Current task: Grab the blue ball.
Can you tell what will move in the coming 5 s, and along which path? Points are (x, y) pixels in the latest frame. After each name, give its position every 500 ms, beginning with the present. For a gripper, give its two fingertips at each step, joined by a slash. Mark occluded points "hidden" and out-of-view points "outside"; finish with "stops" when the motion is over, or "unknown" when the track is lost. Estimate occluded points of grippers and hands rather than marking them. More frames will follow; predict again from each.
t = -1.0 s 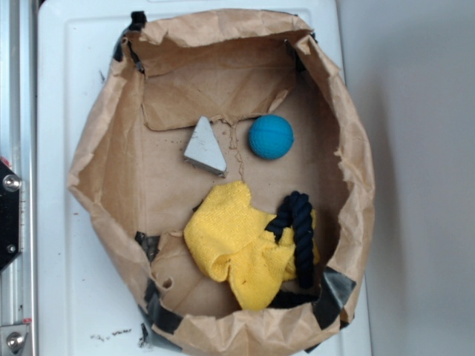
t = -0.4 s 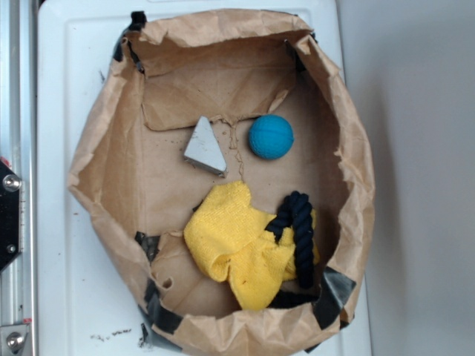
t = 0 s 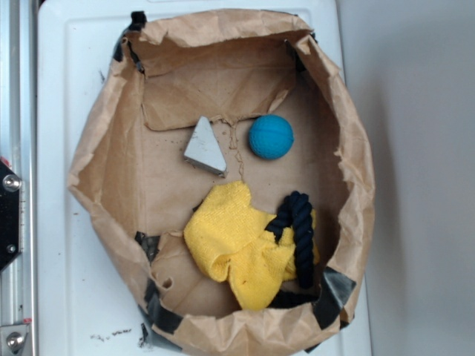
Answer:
black robot gripper: outside (93, 297)/(93, 174) (194, 214)/(184, 106) (238, 181)/(223, 87) (249, 165)/(235, 78) (258, 151)/(241, 70) (255, 148)/(231, 70) (254, 179)/(222, 93) (289, 194)/(267, 100) (302, 170)/(280, 84) (282, 172)/(263, 96)

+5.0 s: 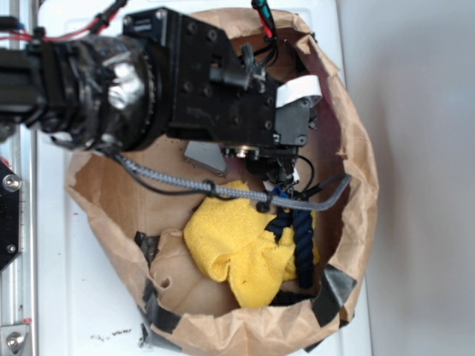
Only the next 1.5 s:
blue ball: hidden hidden (238, 136) (209, 143)
black robot gripper: (282, 172)/(263, 96) (271, 158)/(261, 115) (253, 159)/(243, 114) (216, 168)/(207, 117)

